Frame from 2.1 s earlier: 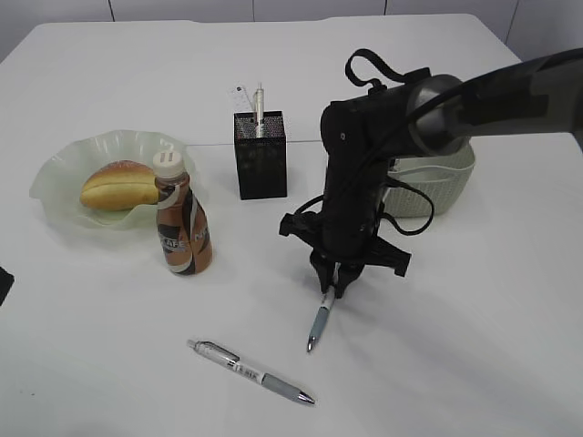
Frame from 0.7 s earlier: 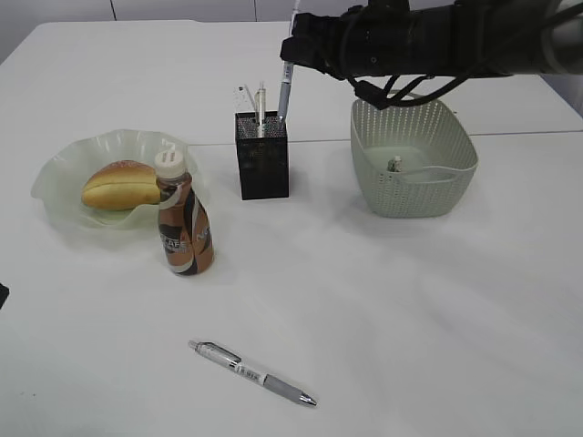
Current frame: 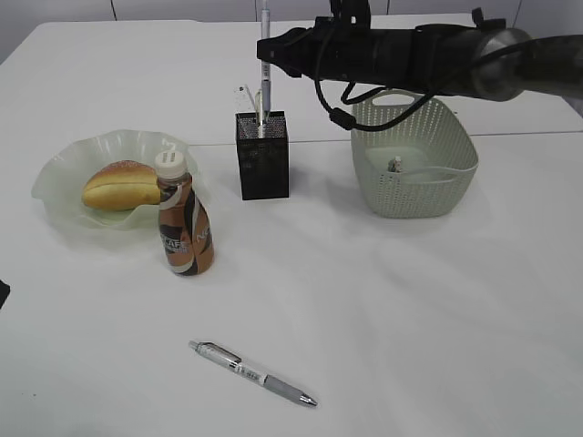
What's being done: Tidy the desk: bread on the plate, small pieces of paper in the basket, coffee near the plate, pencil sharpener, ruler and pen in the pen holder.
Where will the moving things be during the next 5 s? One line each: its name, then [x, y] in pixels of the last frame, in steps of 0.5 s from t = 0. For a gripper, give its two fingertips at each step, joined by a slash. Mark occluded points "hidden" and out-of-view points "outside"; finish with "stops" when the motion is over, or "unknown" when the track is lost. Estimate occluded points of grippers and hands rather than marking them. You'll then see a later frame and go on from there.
blue-grip pen: [266, 61] [266, 106] [259, 146] [254, 149] [254, 149] [254, 149] hidden [254, 149] hidden [254, 149] [254, 149]
robot's left gripper: outside/[7, 309] outside/[7, 308] outside/[7, 308] outside/[16, 285] outside/[21, 267] outside/[8, 274] outside/[5, 278] stops
robot's right gripper: [263, 49]/[267, 49] [261, 89]/[267, 89] [252, 95]/[271, 95] [266, 114]/[289, 114] [250, 142]/[277, 131] [246, 268]/[272, 244] [219, 350]/[244, 315] [221, 392]/[245, 355] [223, 385]/[245, 349] [230, 387]/[251, 353] [231, 393]/[252, 359]

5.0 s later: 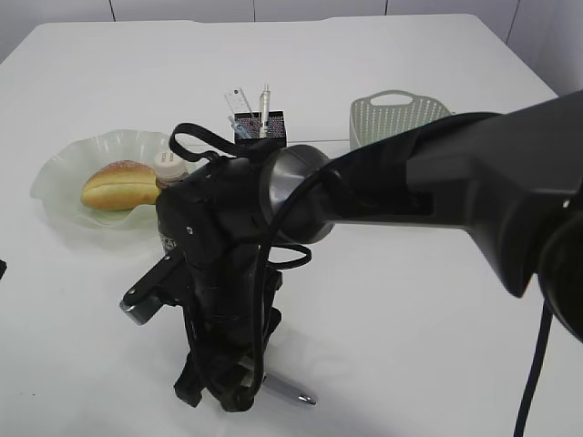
clear pen with grey grip: [252, 372] [251, 373] [250, 330] [263, 179] [278, 74] [276, 82] [274, 91] [269, 134] [259, 141] stops
robot's left gripper: outside/[3, 283] outside/[3, 284] outside/[1, 288] outside/[1, 292] outside/[2, 290] outside/[2, 289] outside/[2, 289] outside/[2, 289] outside/[3, 289] outside/[7, 276] outside/[9, 268]
robot's right gripper: [231, 393]/[252, 359] [239, 381]/[246, 369] [236, 346]/[242, 339] [248, 177]/[253, 177] [276, 23]/[281, 25] [270, 51]/[274, 51] [269, 81]/[274, 79] [262, 87]/[272, 83] [272, 85]/[287, 86] [278, 83]/[298, 85] [360, 114]/[385, 113]

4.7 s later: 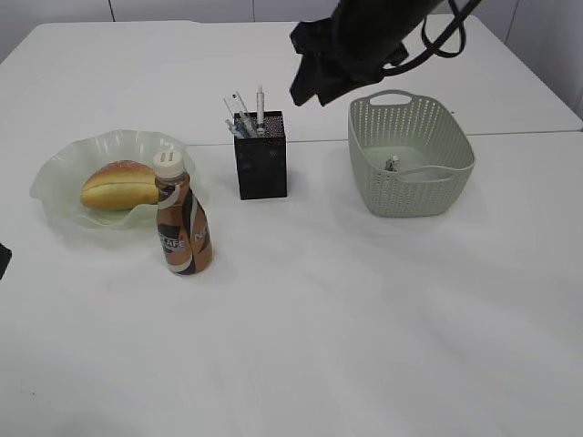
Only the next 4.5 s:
robot's left gripper: outside/[9, 270] outside outside outside stops
robot's right gripper: [305, 99]/[326, 100] [389, 132]/[415, 128] [496, 230]/[524, 217] outside outside stops

